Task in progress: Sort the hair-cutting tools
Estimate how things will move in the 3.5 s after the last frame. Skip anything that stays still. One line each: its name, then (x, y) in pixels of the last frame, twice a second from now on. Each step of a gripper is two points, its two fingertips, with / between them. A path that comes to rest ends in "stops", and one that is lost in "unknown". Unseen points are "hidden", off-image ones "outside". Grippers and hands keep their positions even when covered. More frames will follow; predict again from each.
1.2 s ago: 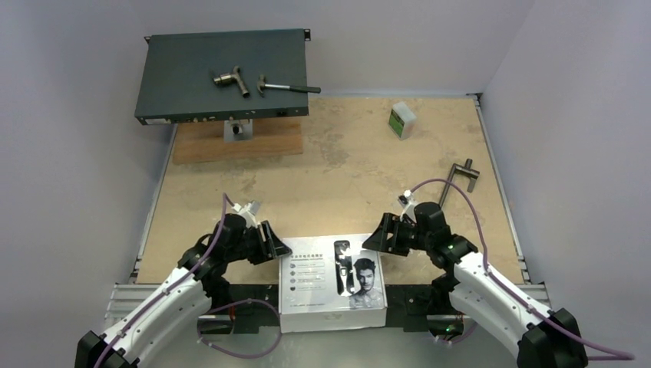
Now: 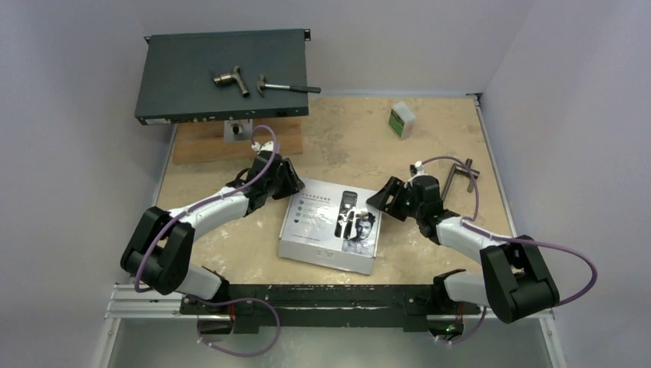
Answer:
white hair clipper box: (331, 225) (331, 225) (331, 225) (332, 224) (337, 221) stops
robot's left gripper: (292, 188)/(303, 184) (263, 195)/(270, 193) (289, 252)/(289, 252) (301, 270)/(302, 270) (309, 254)/(310, 254) (322, 245)/(322, 245) (314, 244)/(319, 243) (283, 226)/(299, 225)
robot's right gripper: (367, 200)/(380, 207) (363, 167)/(378, 171) (349, 160)/(360, 163) (331, 170)/(341, 171) (329, 178)/(338, 179) (332, 172)/(338, 172) (329, 176)/(344, 176) (341, 164)/(360, 165)

